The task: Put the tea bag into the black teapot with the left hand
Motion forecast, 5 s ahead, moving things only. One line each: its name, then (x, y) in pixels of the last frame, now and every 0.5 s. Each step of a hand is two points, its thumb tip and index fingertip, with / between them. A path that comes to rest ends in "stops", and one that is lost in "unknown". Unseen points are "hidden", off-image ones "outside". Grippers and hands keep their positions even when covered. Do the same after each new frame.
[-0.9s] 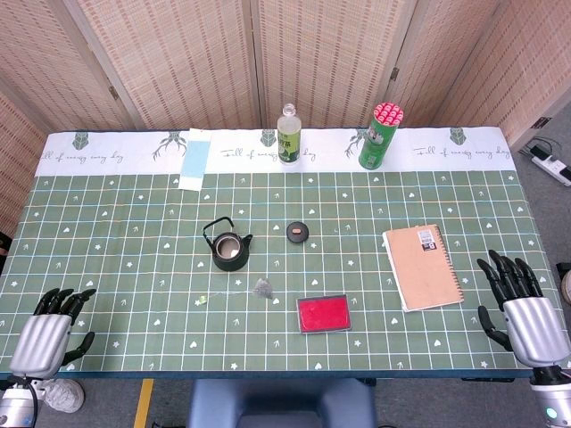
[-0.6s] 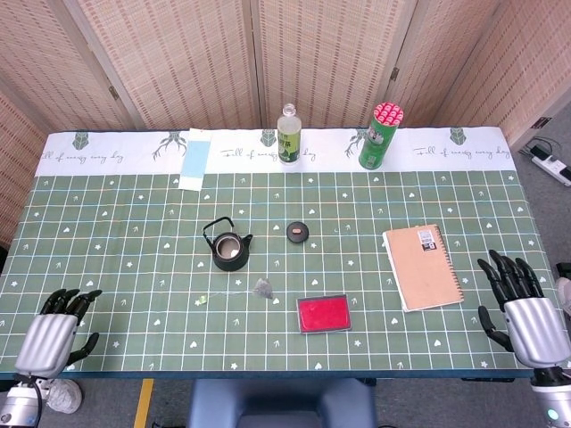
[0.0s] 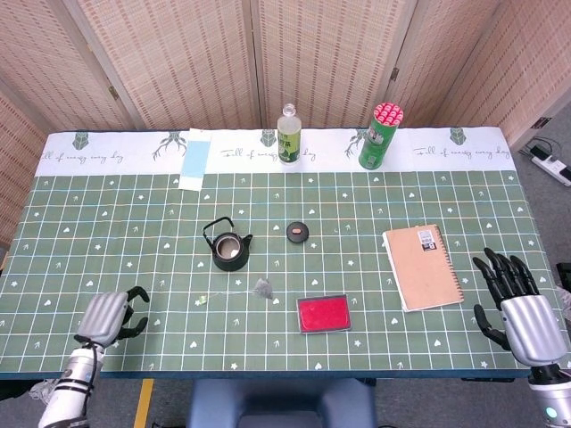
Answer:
grey tea bag: (263, 288) (263, 288) (263, 288) (263, 288) (263, 288) (263, 288) (263, 288) (263, 288) (263, 288) (258, 284) (247, 265)
left robot hand: (145, 319)/(147, 300) (189, 309)/(189, 294) (195, 306)/(196, 289) (199, 305)/(199, 291) (202, 304)/(202, 294) (204, 304)/(201, 297) (201, 303)/(199, 299) (200, 300)/(197, 295) (203, 282)/(201, 277) (217, 254)/(217, 248) (226, 225)/(228, 219)
right robot hand: (477, 306)/(474, 259) (484, 305)/(482, 258) (485, 305)/(484, 257) (488, 304)/(488, 256) (490, 304)/(490, 256) (490, 304)/(490, 255) (489, 303)/(489, 255) (488, 303)/(488, 255) (490, 304)/(490, 254) (493, 301)/(494, 251) (495, 297)/(496, 248)

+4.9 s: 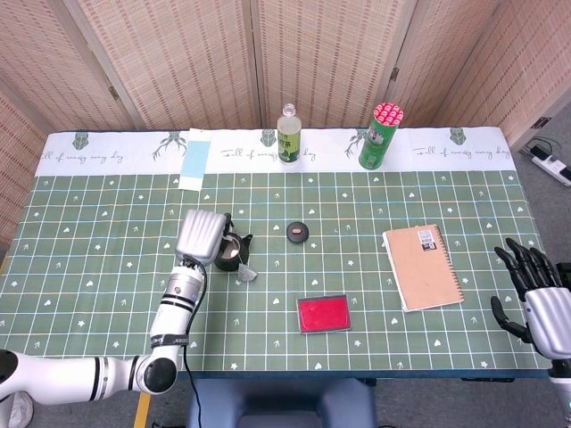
grey tea bag: (246, 273) (249, 234) (231, 229) (225, 229) (227, 242) (228, 246) (228, 246) stops
left robot hand: (227, 231)/(228, 225) (224, 202)/(228, 194) (213, 191)/(217, 183) (203, 193)/(206, 185) (190, 226)/(192, 216) (186, 261)/(185, 255) (194, 293)/(192, 289) (195, 307)/(194, 302) (194, 308)/(188, 275) (170, 308)/(162, 253) (117, 319)/(108, 263)
right robot hand: (494, 298)/(496, 248) (497, 296)/(498, 247) (501, 293)/(505, 243) (502, 293)/(507, 243) (505, 293)/(510, 243) (499, 297)/(503, 247) (498, 298)/(501, 248) (497, 298)/(499, 249) stops

